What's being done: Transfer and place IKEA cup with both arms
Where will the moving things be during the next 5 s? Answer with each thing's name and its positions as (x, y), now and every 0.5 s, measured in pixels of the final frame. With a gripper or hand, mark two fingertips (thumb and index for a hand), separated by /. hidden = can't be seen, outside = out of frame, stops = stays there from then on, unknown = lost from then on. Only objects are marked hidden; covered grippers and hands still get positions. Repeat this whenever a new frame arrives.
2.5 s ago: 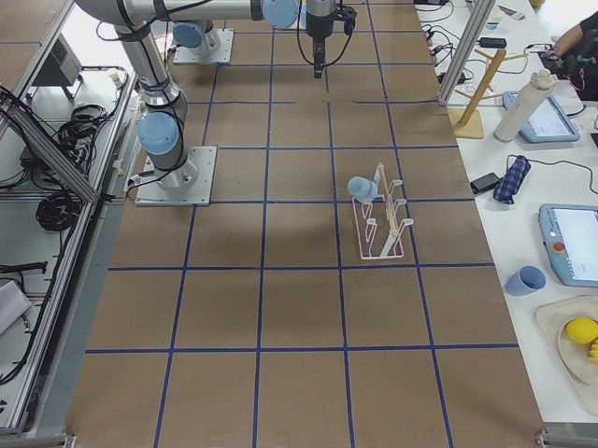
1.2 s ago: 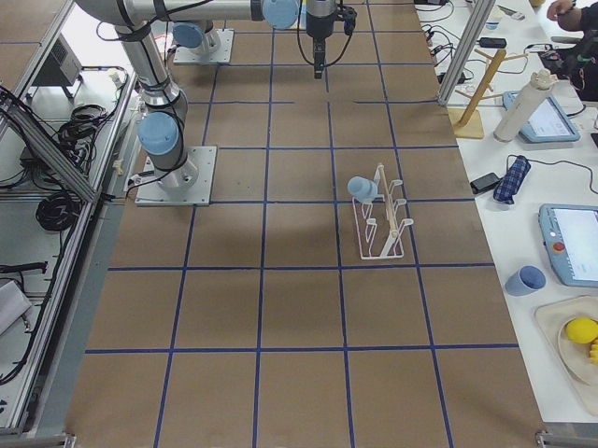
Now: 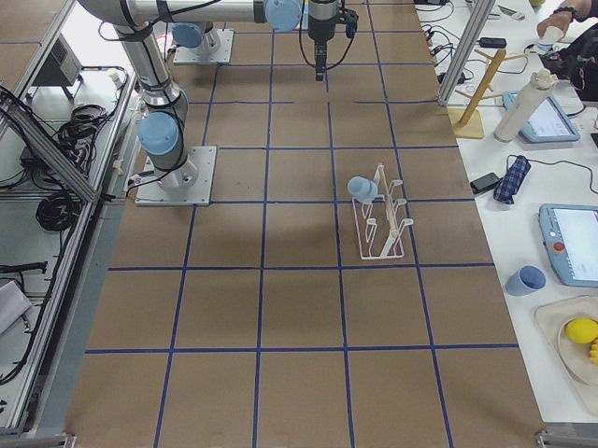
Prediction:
human hand on the left: (552, 31)/(540, 35) (556, 45)/(546, 49) (560, 60)/(552, 64) (563, 71)/(557, 76) outside outside outside outside outside outside outside
human hand on the right: (575, 16)/(567, 11) (580, 40)/(575, 39) (586, 64)/(582, 67) (591, 83)/(588, 90) (591, 88)/(587, 95) (591, 93)/(587, 100) (591, 97)/(587, 105) outside outside outside outside
robot's right gripper: (319, 63)/(319, 81) (320, 65)/(320, 82) (321, 67)/(321, 85) (322, 69)/(323, 87) (324, 70)/(325, 87) (324, 71)/(325, 88) (325, 73)/(326, 91) (331, 92)/(332, 110) (331, 133)/(334, 156) (329, 157)/(332, 183) (343, 160)/(349, 187)

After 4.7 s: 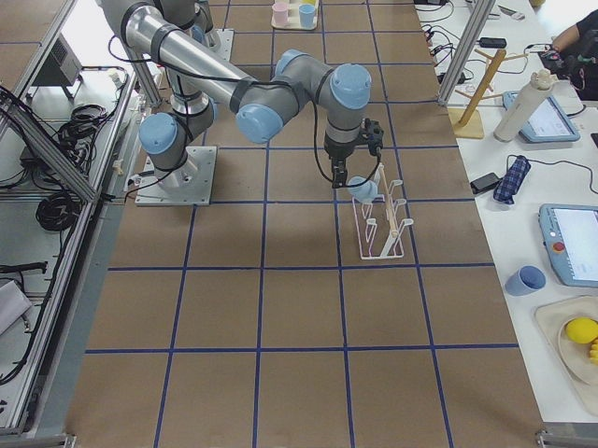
light blue cup: (363, 189) (363, 189) (363, 189) (363, 189) (363, 189) (363, 189) (363, 187) (361, 174) (342, 138) (330, 116) hidden
robot's right gripper: (333, 160)/(336, 187) (351, 163)/(357, 189) (355, 169)/(362, 194) (351, 172)/(357, 197) (352, 176)/(358, 200) (354, 177)/(360, 200) (356, 179)/(360, 196) (353, 166)/(358, 183) (332, 134)/(335, 152) (318, 81)/(319, 102) (316, 25)/(315, 47)

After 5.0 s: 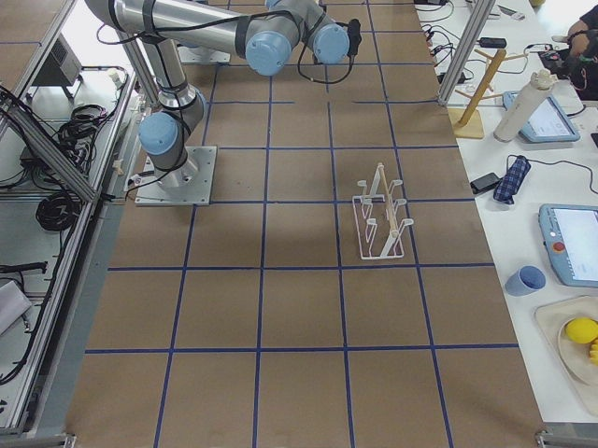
robot's left gripper: outside outside (314, 5)/outside (305, 19)/(316, 4) (303, 20)/(314, 1) (303, 13)/outside (305, 12)/outside (305, 12)/outside (305, 10)/outside (308, 3)/outside outside
robot's right gripper: (316, 25)/(315, 47) outside/(304, 15) outside/(301, 5) outside outside outside outside outside outside outside outside/(298, 2)

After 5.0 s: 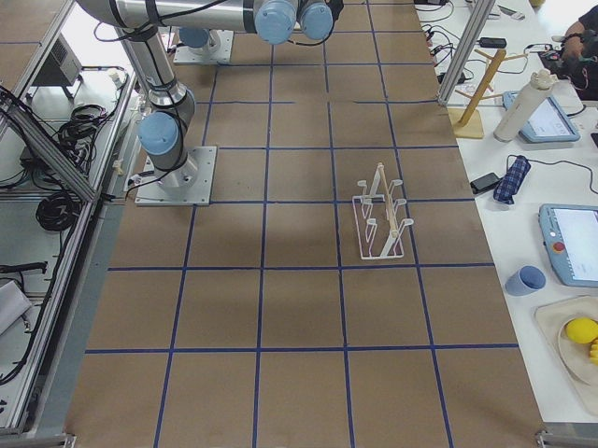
robot's left gripper: outside outside (309, 3)/(310, 2) (302, 8)/(302, 7) outside outside outside outside outside outside outside
robot's right gripper: outside/(298, 2) outside/(301, 3) outside/(299, 23) (295, 34)/(292, 64) (301, 63)/(298, 87) (316, 68)/(313, 88) (326, 67)/(324, 86) (327, 65)/(326, 82) (326, 62)/(327, 80) stops

